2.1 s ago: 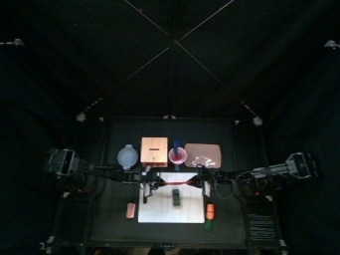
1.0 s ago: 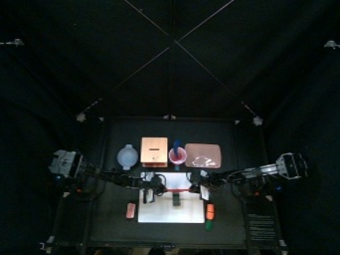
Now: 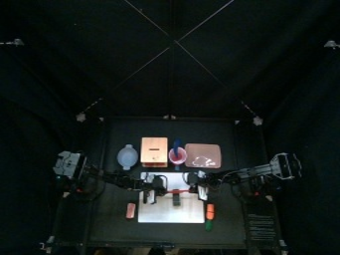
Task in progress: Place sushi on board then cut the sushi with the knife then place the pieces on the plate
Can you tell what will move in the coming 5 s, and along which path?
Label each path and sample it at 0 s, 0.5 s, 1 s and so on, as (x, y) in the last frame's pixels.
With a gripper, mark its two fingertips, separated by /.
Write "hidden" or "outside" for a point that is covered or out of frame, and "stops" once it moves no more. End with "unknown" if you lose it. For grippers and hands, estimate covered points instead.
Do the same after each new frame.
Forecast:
dark green sushi piece: (176, 192) (176, 192) (176, 192) (176, 189) (176, 186) stops

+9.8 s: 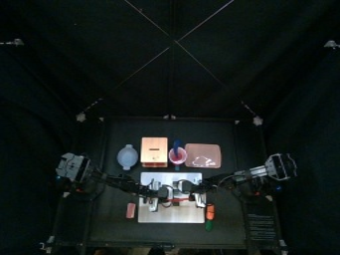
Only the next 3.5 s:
red knife: (181, 200) (181, 200) (180, 201) (180, 201) (179, 202) (179, 205) (181, 204) (188, 201)
robot's right gripper: (190, 198)/(190, 197) (190, 199)/(190, 198) (190, 200)/(190, 199) (191, 202)/(191, 201) (190, 205)/(190, 204) (189, 207)/(189, 206) (190, 205)/(190, 204) (202, 200)/(202, 199)

